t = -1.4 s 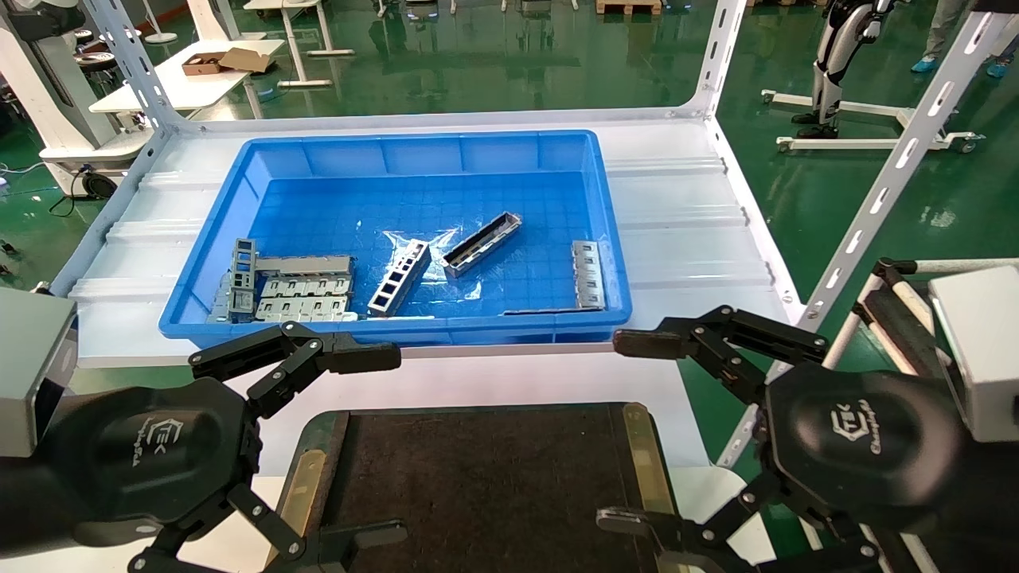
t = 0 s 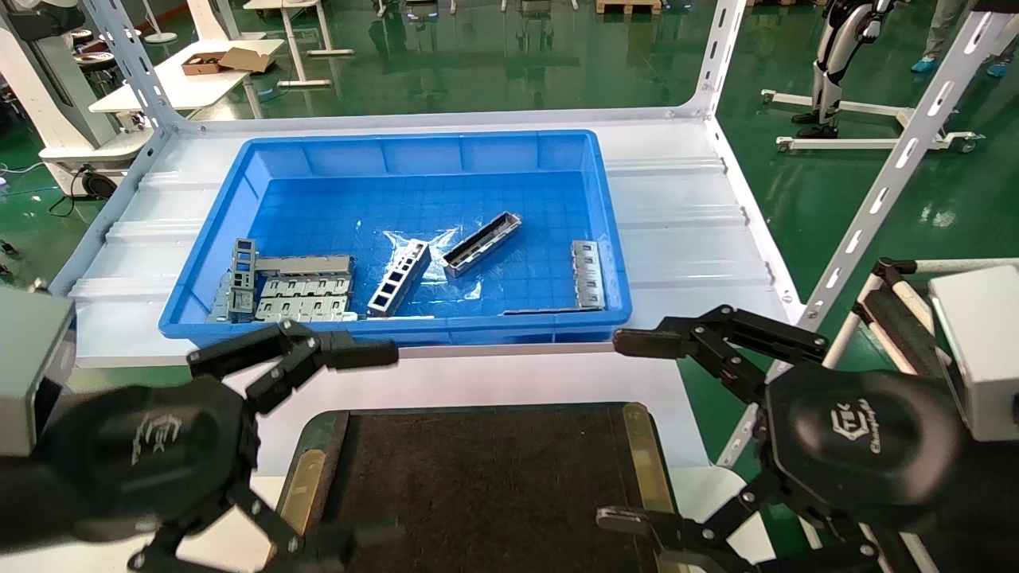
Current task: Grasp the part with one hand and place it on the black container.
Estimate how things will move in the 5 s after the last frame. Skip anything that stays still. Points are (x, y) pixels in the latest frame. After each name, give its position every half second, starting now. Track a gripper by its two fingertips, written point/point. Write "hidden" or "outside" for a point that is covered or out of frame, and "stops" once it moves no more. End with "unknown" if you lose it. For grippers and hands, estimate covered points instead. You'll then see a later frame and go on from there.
long metal bracket: (481, 244) (481, 244) (481, 244) (481, 244) (481, 244) (478, 240) (480, 270) (495, 353) (510, 436) (504, 488) (482, 461)
robot's left gripper: (394, 482)/(387, 353) (448, 357)/(419, 276) (487, 258)/(449, 209) (497, 250)/(456, 212) (490, 259)/(453, 227) (478, 255)/(454, 235) (482, 221)/(470, 212) (509, 211)/(499, 201) (533, 411)/(524, 399) (499, 491)/(488, 486) (485, 468)/(474, 469)
robot's right gripper: (665, 503)/(667, 365) (665, 503)/(667, 365) (665, 503)/(667, 365) (665, 502)/(667, 365) (659, 494)/(661, 370) (644, 465)/(647, 389) (638, 436)/(639, 412) (637, 427)/(638, 420) stops

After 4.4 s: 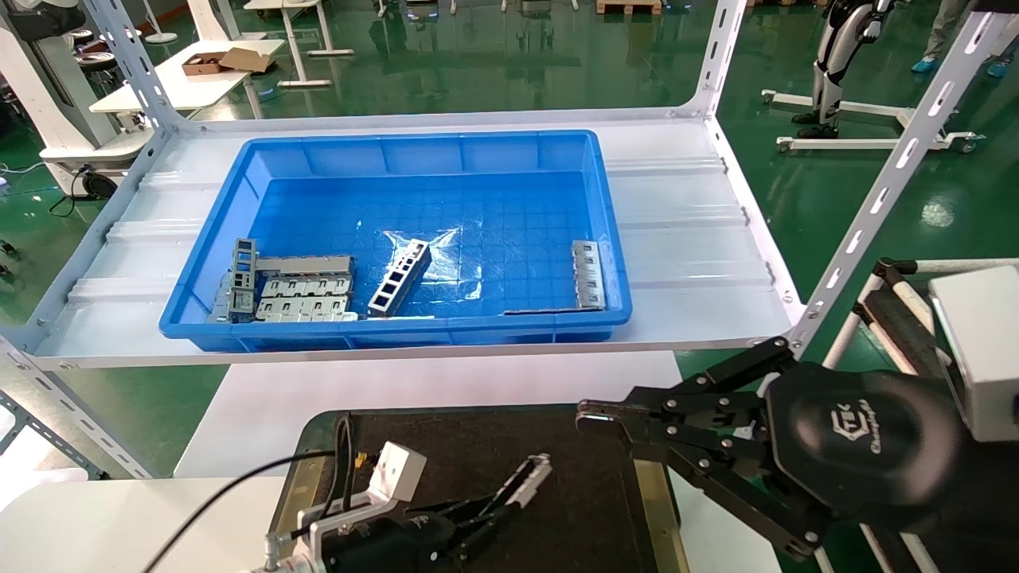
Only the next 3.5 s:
long metal bracket: (509, 495) (482, 462) (482, 458) (490, 466) stops
robot's left gripper: (506, 491)/(496, 484) (486, 471)/(474, 471) (485, 466)/(474, 468) (486, 468)/(472, 471) (476, 472)/(448, 470) (462, 480)/(420, 460) (430, 481)/(388, 446) (405, 468)/(367, 422)
robot's right gripper: (637, 427)/(638, 421) (637, 427)/(638, 421) (637, 427)/(638, 421) (638, 433)/(638, 415) (642, 456)/(644, 396) (655, 487)/(657, 374) (664, 501)/(666, 366) (665, 503)/(667, 365)

